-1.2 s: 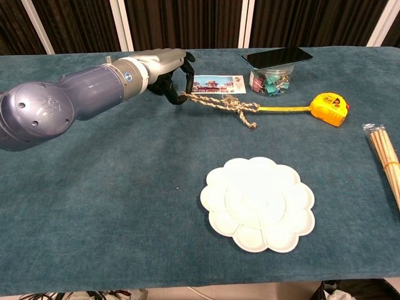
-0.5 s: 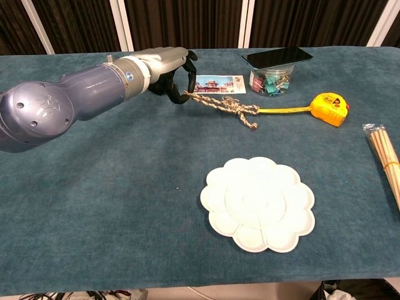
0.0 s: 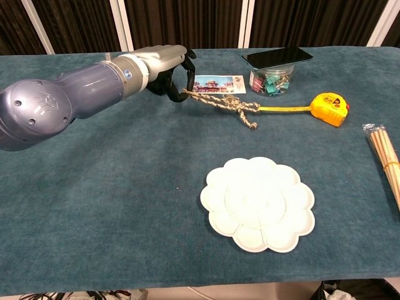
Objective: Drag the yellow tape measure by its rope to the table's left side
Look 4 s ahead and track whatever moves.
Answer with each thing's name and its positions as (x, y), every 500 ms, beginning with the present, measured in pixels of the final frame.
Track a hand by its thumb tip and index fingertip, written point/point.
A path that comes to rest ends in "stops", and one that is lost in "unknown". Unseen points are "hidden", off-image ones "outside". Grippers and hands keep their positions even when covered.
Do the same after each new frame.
yellow tape measure: (329, 109) (329, 109) (286, 103) (199, 103) (126, 112) (74, 124) (57, 128) stops
knotted beige rope: (229, 104) (229, 101) (190, 79) (89, 73) (8, 89) hidden hidden (19, 162) (25, 164)
five-fingered robot hand: (186, 94)/(189, 89) (186, 91)/(189, 86) (141, 64)/(146, 58) (28, 50)/(34, 43) outside outside outside (2, 104)/(31, 43) outside

